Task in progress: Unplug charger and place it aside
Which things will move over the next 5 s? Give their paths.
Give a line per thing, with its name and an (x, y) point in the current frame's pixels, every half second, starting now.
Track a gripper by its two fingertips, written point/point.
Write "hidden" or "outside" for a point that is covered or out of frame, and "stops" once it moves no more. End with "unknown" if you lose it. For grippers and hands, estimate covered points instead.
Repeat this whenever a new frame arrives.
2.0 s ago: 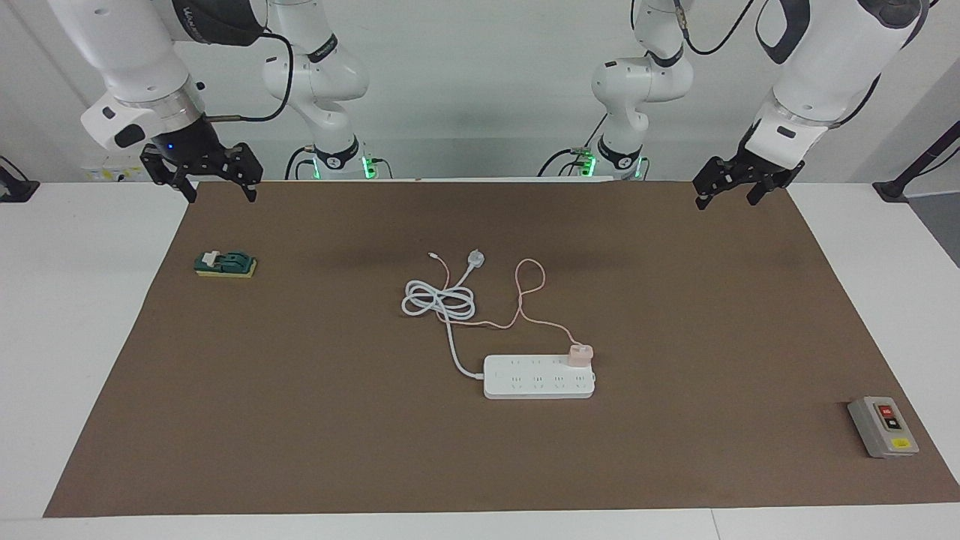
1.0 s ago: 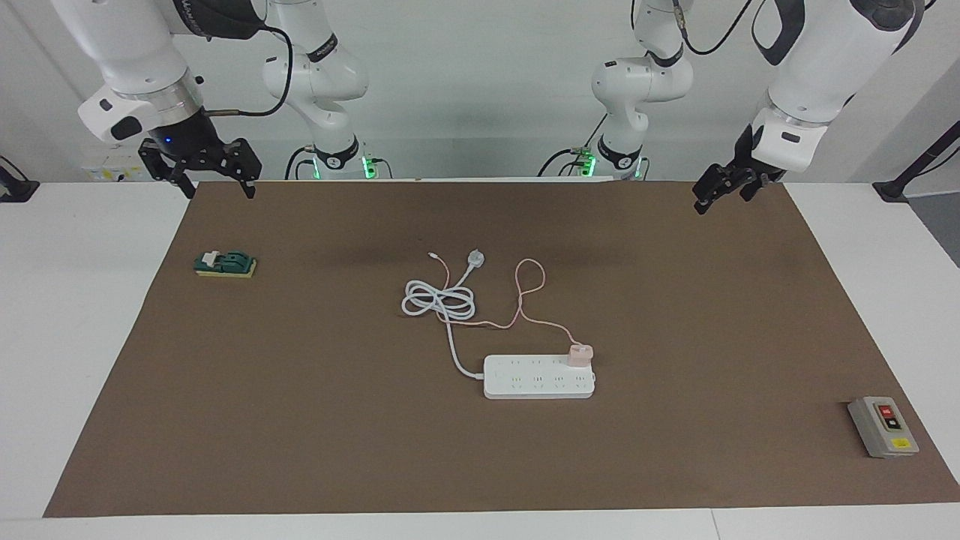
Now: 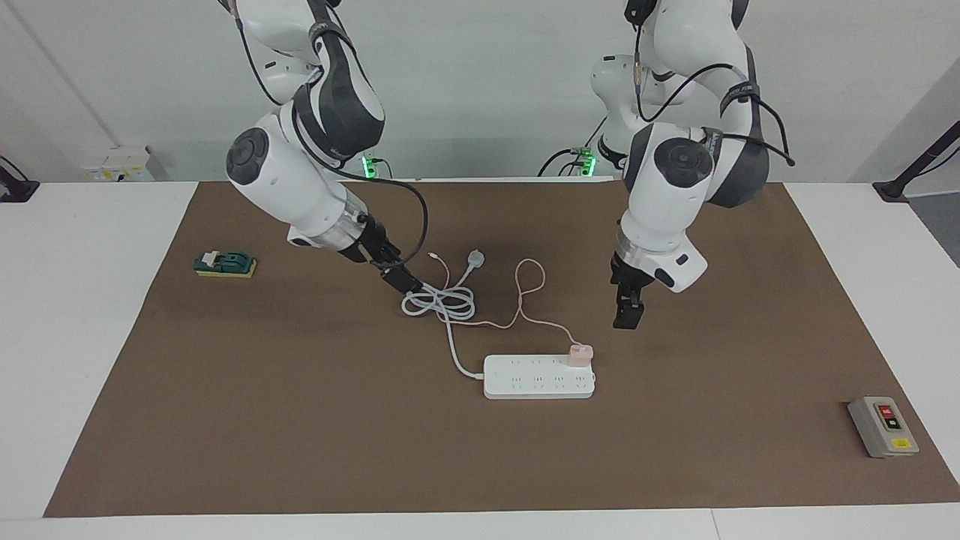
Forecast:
pink charger: (581, 354) (581, 354) (581, 354) (581, 354) (581, 354) (581, 354) (581, 354) (581, 354) (581, 354) (581, 353) (591, 329)
robot's left gripper: (628, 318)/(625, 278) (607, 368)/(598, 326) (603, 376)/(594, 334) (590, 380)/(583, 339) (589, 376)/(583, 341) (583, 369)/(580, 345) (582, 364)/(580, 350) (582, 363)/(579, 350) (581, 363)/(579, 350) (582, 363)/(580, 350) (599, 322)/(598, 308)
robot's right gripper: (383, 250)/(405, 278) (467, 284)/(479, 321) (488, 312)/(495, 353) (505, 347)/(510, 389) (512, 357)/(517, 399) stops

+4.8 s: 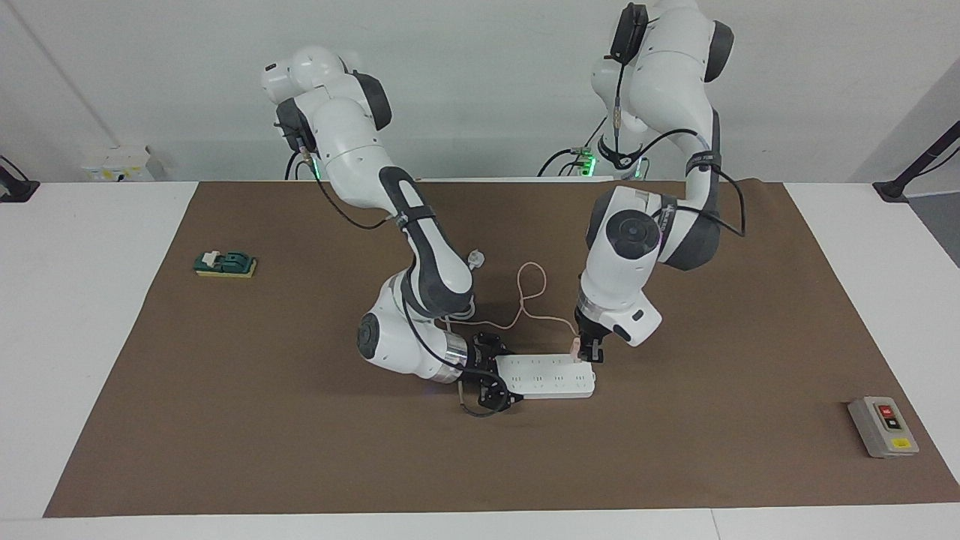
pink charger: (583, 347) (599, 311) (616, 278) (644, 260) (656, 248) stops
robot's left gripper: (584, 356)/(583, 343) (606, 298)/(607, 284) (612, 280)/(621, 270) (642, 256)/(656, 252) (648, 245)/(662, 246) (649, 249)/(662, 251) (649, 253)/(662, 255) (661, 251)/(699, 254) (697, 257)/(737, 257) (755, 241)/(801, 236) (766, 213)/(811, 204)
robot's right gripper: (512, 359)/(519, 397) (512, 359)/(519, 397) (513, 358)/(520, 397) (511, 347)/(518, 388) (465, 334)/(470, 379) (395, 312)/(399, 356) (329, 296)/(347, 330) (240, 286)/(285, 295) (195, 247)/(252, 245) (186, 196)/(242, 194) (176, 190)/(234, 190)

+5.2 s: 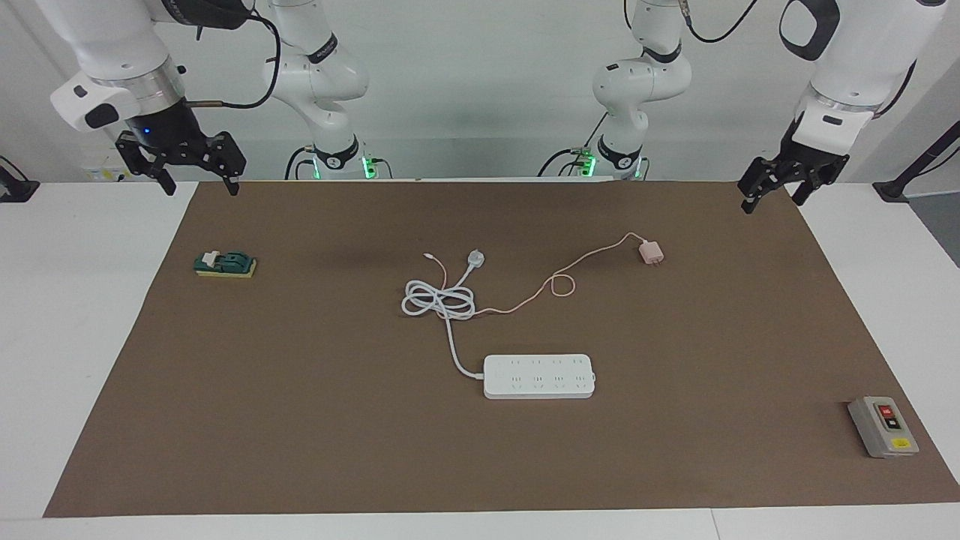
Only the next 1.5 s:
robot's left gripper: (750, 209)/(797, 201) (736, 199)/(782, 193) (730, 199)/(777, 193) (721, 197)/(768, 193)

